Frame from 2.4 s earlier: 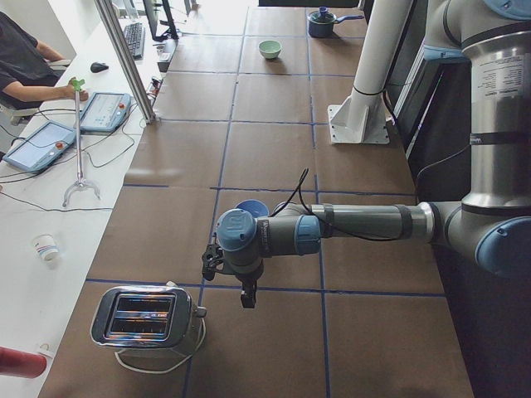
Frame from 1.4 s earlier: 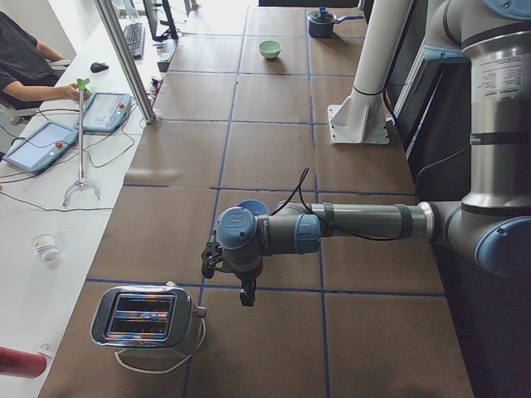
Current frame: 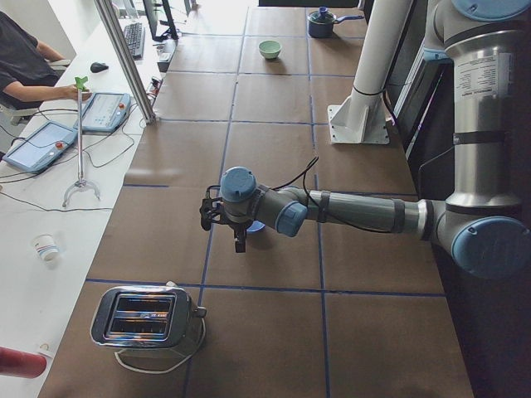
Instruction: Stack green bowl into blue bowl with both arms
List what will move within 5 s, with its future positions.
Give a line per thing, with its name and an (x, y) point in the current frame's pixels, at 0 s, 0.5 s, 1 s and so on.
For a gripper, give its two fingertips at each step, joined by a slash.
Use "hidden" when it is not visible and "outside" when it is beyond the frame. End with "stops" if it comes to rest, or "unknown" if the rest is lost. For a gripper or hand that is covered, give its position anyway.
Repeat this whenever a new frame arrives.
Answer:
blue bowl: (251, 215) hidden hidden hidden hidden hidden (249, 118) (259, 113) (263, 113) stops
robot's left gripper: (242, 247)/(242, 221) (242, 243)/(242, 220) (248, 245)/(248, 223) (250, 237)/(250, 227) (253, 221)/(253, 220) (243, 179)/(243, 178) (252, 133)/(252, 132) (266, 120)/(266, 119) (267, 126)/(267, 125) (264, 132)/(261, 120) (258, 133)/(254, 116)

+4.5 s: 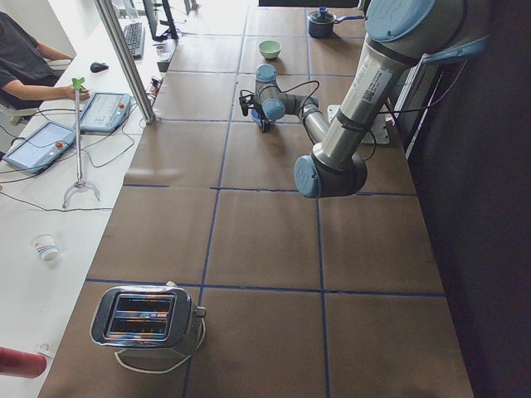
green bowl: (270, 49) (270, 49) (270, 49) (270, 49) (270, 49) (270, 49) (267, 47) (261, 47) (249, 52) (250, 71) (258, 91)
robot's left gripper: (264, 132)/(261, 120) (258, 133)/(254, 116) (259, 144)/(257, 127) (258, 160)/(256, 142) (254, 165)/(250, 147) (252, 169)/(249, 151) (252, 170)/(249, 152) (251, 172)/(247, 154) (240, 194)/(241, 175) (226, 228)/(232, 207) (221, 245)/(228, 223)
robot's right gripper: outside outside (261, 6)/(262, 1) (264, 26)/(266, 21) (266, 39)/(269, 34) (268, 43)/(270, 38) (270, 44)/(270, 43) (263, 40)/(263, 40) (248, 44)/(248, 44) (250, 69)/(251, 69) (265, 92)/(265, 92)

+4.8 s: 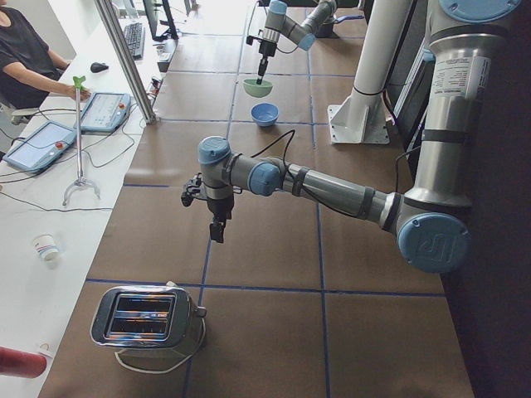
green bowl: (257, 88) (260, 95) (262, 102) (264, 109) stops
robot's left gripper: (221, 242)/(229, 220) (221, 247)/(228, 225) (220, 246)/(228, 224) (219, 246)/(227, 224) (217, 250)/(225, 227) (215, 279)/(224, 252) (227, 303)/(234, 272) (231, 307)/(237, 276) stops
robot's right gripper: (260, 85)/(260, 85) (266, 95)/(266, 95) (266, 96)/(266, 96) (262, 94)/(264, 92) (252, 79)/(254, 75) (247, 46)/(246, 40) (252, 21)/(248, 13) (259, 14)/(257, 8) (263, 11)/(263, 5) (268, 6)/(266, 0) (267, 4)/outside

